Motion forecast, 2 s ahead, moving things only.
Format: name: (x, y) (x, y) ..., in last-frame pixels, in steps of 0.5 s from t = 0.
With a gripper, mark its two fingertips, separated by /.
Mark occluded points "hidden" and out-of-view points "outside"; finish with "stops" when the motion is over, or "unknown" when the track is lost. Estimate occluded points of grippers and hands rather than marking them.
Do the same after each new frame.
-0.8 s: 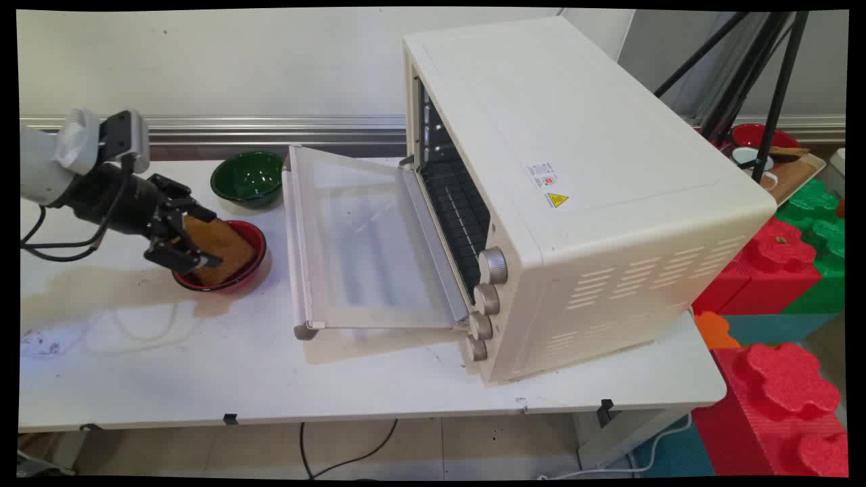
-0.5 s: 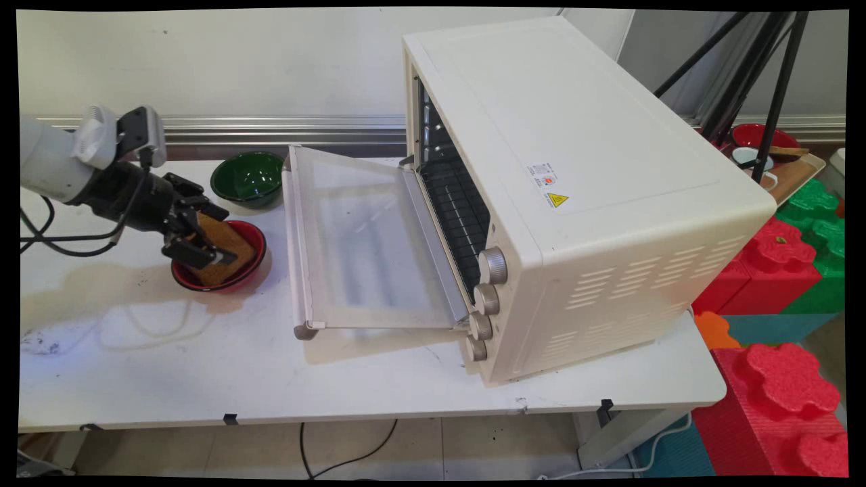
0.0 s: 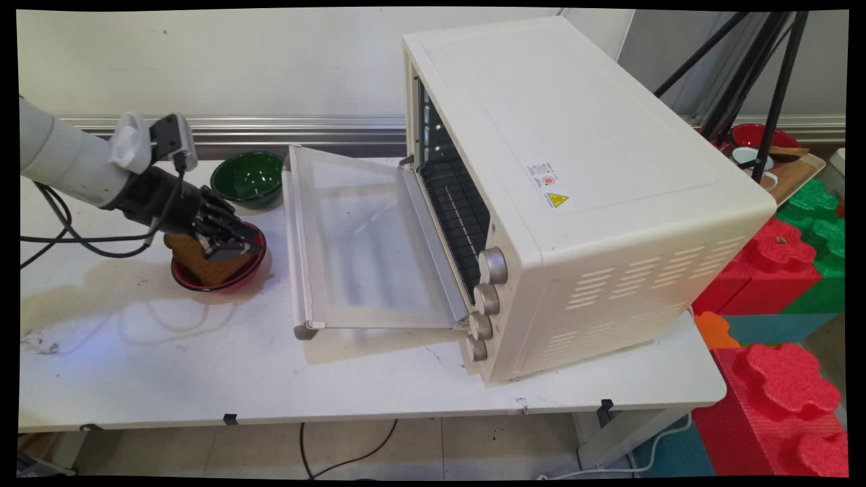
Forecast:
glass oven door: (364, 243) (364, 243) (367, 239) (373, 228) (386, 212)
black robot gripper: (257, 250)/(254, 234) (276, 247)/(274, 235) (294, 239)/(292, 231) (303, 212)/(302, 204) (326, 179)/(325, 172)

